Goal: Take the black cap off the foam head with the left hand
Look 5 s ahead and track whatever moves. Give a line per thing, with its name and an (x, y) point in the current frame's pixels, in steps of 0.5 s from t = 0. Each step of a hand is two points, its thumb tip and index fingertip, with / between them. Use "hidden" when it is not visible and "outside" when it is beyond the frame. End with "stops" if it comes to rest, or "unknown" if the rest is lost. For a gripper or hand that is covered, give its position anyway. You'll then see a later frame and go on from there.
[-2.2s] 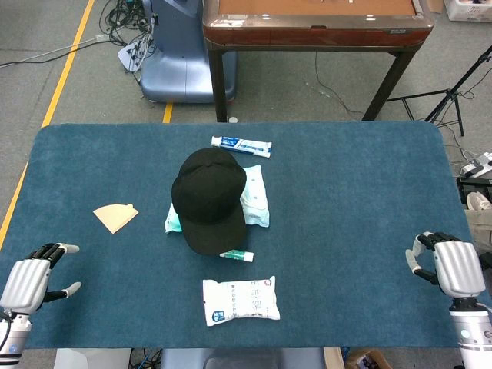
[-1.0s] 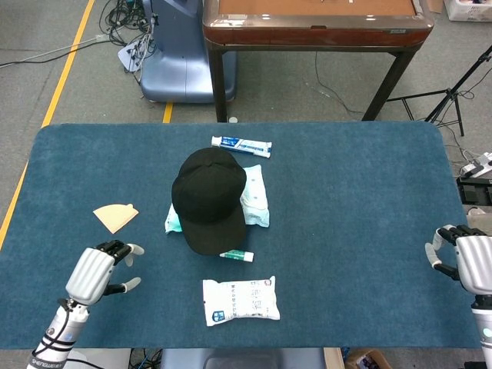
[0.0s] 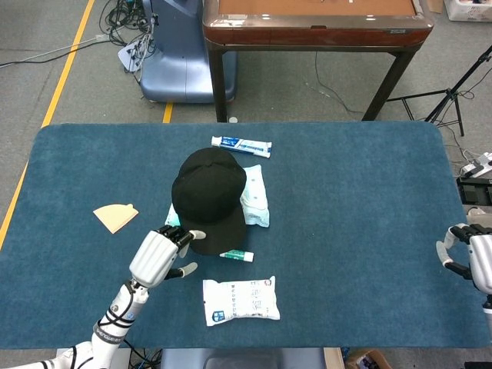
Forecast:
left robot hand: (196, 264)/(205, 236) (208, 262)/(217, 234) (218, 262)/(227, 235) (220, 260)/(227, 234) (221, 260)/(229, 236) (221, 256)/(229, 231) (221, 252)/(227, 226) (220, 250)/(224, 227) (219, 246)/(220, 230) (214, 242)/(216, 232) (212, 238)/(212, 231)
right robot hand: (439, 242)/(447, 247) (442, 243)/(450, 248) (445, 243)/(452, 248) (447, 244)/(455, 249) (450, 245)/(458, 250) stops

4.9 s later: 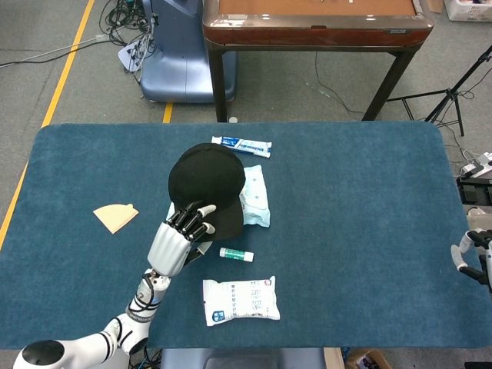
black baseball cap: (207, 191) (207, 187) (208, 182) (208, 178) (210, 173) (210, 162) (208, 151) (191, 144) (157, 144) (124, 147) (104, 160)
left robot hand: (213, 239)/(213, 231) (210, 231)/(210, 224) (208, 220)/(207, 214) (203, 210)/(202, 205) (200, 200)/(199, 195) (197, 184)/(196, 178) (193, 170)/(193, 164) (177, 155)/(174, 150) (151, 149)/(148, 144) (117, 151)/(114, 146) (98, 173)/(95, 168)
right robot hand: (453, 246)/(461, 251) (452, 246)/(459, 251) (449, 245)/(457, 251) (447, 245)/(455, 250) (443, 244)/(451, 249) (441, 245)/(448, 249) (439, 245)/(446, 249) (438, 246)/(445, 250) (437, 246)/(444, 251) (433, 246)/(440, 250) (425, 246)/(432, 250)

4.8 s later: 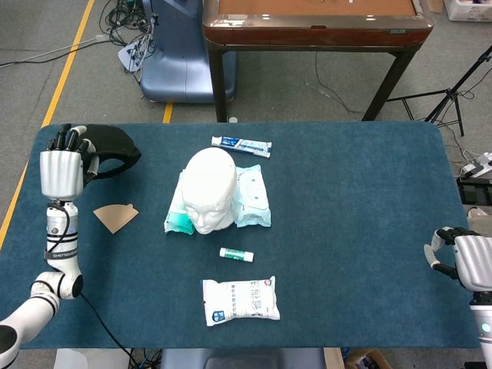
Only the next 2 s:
black baseball cap: (105, 151) (102, 173) (99, 206) (101, 228) (102, 231)
left robot hand: (97, 156)/(94, 151) (99, 200)/(96, 194) (98, 243)/(97, 236) (87, 285)/(98, 242) (78, 286)/(82, 243)

